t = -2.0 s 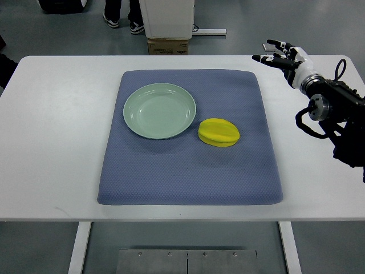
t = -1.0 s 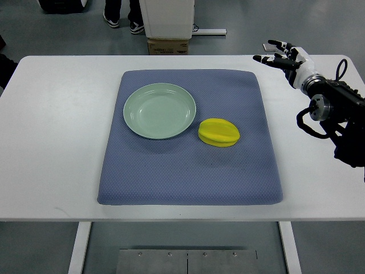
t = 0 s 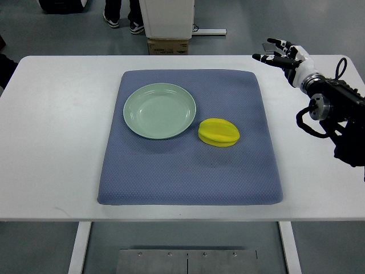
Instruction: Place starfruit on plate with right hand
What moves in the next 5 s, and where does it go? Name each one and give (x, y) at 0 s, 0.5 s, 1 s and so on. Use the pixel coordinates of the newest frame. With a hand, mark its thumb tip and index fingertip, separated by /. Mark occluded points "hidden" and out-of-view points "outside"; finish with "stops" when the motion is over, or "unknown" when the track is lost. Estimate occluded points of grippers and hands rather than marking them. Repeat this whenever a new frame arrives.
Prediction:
yellow starfruit: (219, 132) (219, 132) (219, 132) (219, 132) (219, 132) (219, 132) (219, 132) (219, 133) (220, 133) (222, 133) (216, 123)
five-fingered robot hand: (253, 56)/(267, 40) (250, 56)/(264, 39) (225, 70)/(233, 45) (197, 96)/(194, 66) (192, 121)/(179, 90) (202, 135)/(185, 105) (206, 144)/(189, 115) (207, 145)/(192, 119) (208, 143)/(195, 120) (208, 139)/(197, 122) (199, 127)/(190, 111)

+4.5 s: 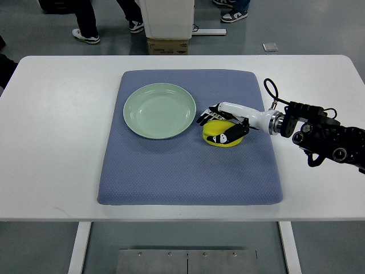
yellow starfruit: (223, 134) (215, 122) (207, 111) (201, 101) (197, 93) (186, 99) (182, 110) (186, 113) (180, 115) (177, 117) (176, 117)
five-fingered robot hand: (208, 138)/(197, 122) (199, 126)/(189, 109) (189, 114)/(181, 97) (182, 104)/(175, 87) (177, 95)/(172, 78) (167, 102)/(160, 85) (163, 113)/(157, 96) (167, 116)/(161, 100) (171, 120)/(163, 101) (173, 120)/(164, 99) (170, 119)/(162, 92)

